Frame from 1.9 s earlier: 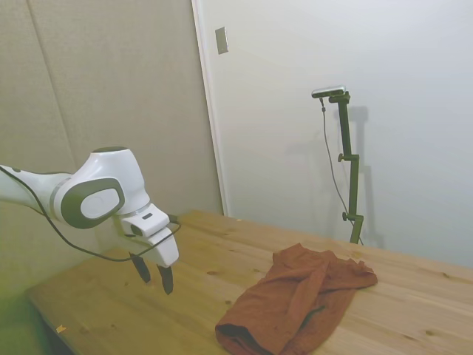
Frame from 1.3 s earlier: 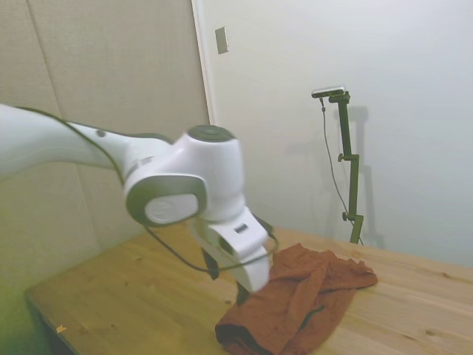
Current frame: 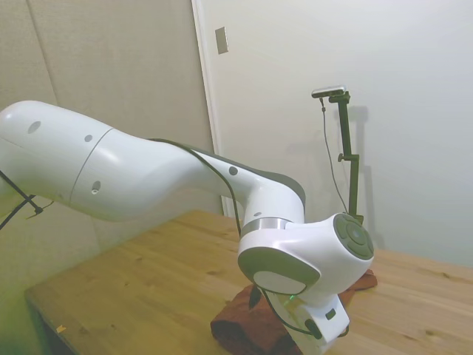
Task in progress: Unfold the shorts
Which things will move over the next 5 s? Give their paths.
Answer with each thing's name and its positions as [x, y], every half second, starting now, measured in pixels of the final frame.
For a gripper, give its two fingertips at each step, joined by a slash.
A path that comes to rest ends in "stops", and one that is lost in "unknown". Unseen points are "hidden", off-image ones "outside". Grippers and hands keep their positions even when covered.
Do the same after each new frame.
rust-orange shorts: [291, 300] [291, 300] [288, 299] [285, 298] [282, 297] [272, 293] [263, 294] stops
gripper: [277, 346]/[254, 310] [271, 337]/[257, 314] [266, 324]/[261, 315] [257, 299]/[257, 299] [238, 275]/[238, 275] [211, 262]/[211, 262] [183, 270]/[183, 270] [191, 267]/[181, 266] [263, 264]/[245, 253] [310, 290]/[290, 265] [317, 296]/[295, 271]

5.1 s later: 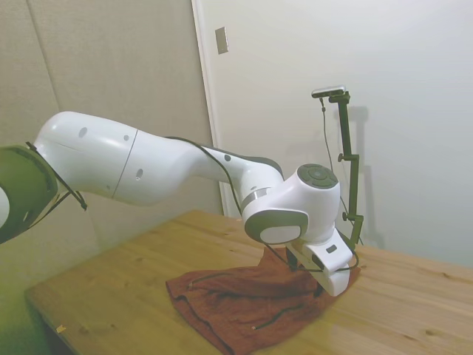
rust-orange shorts: [262, 295] [262, 295] [262, 295] [262, 295] [262, 295] [262, 292] [261, 288] [259, 287] stops
gripper: [318, 297]/[297, 272] [323, 291]/[301, 267] [317, 284]/[302, 267] [312, 285]/[305, 277] [304, 270]/[304, 270] [284, 236]/[284, 236] [269, 226]/[269, 226] [255, 222]/[255, 222] [246, 219]/[246, 219] [239, 222]/[239, 222] [238, 221]/[233, 217]

